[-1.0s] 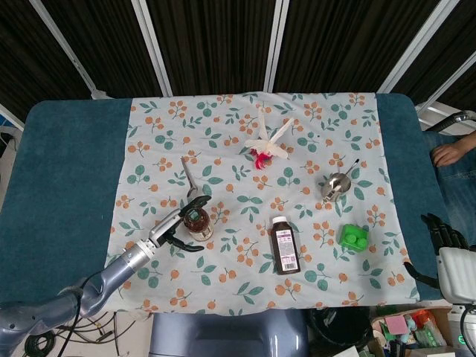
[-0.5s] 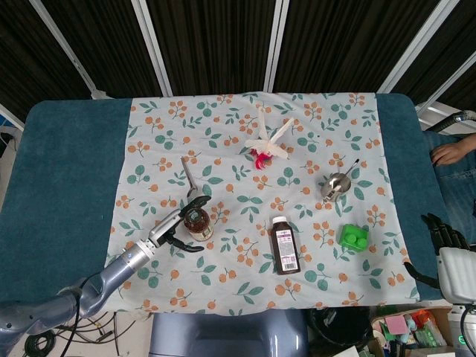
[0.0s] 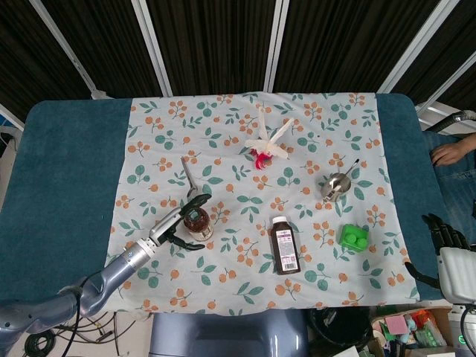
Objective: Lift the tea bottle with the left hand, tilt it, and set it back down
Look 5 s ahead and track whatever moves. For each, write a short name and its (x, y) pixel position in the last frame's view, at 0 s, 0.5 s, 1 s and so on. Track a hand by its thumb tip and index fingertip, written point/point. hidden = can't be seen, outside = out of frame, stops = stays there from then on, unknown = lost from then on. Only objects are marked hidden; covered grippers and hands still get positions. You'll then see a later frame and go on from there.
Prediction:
tea bottle: (199, 224) (199, 224) (200, 223) (202, 217) (200, 201) (188, 181) (197, 185) (193, 191) (192, 195) (180, 187) (190, 187)
left robot hand: (205, 246)/(211, 196) (205, 236)/(214, 201) (208, 232)/(217, 205) (208, 228)/(218, 201) (201, 217)/(218, 185) (189, 200)/(209, 169) (201, 195)/(216, 163) (193, 198)/(213, 165) (202, 210)/(214, 178) (181, 205)/(203, 176) (201, 202)/(213, 169)

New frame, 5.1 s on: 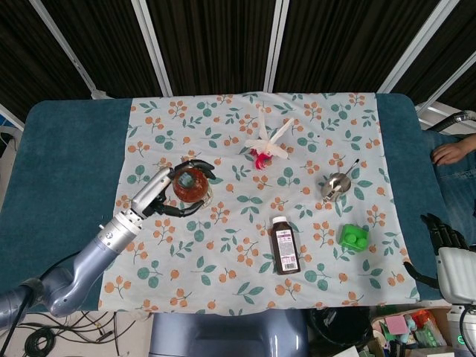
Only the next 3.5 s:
tea bottle: (192, 187) (165, 179) (175, 194) (185, 209) (187, 215) (189, 221) (191, 226) (191, 231)
left robot hand: (203, 202)/(214, 168) (163, 183)/(183, 149) (184, 207)/(196, 174) (191, 223)/(204, 191) (195, 225)/(203, 196) (197, 229)/(204, 201) (198, 237)/(205, 203) (198, 248)/(203, 201)

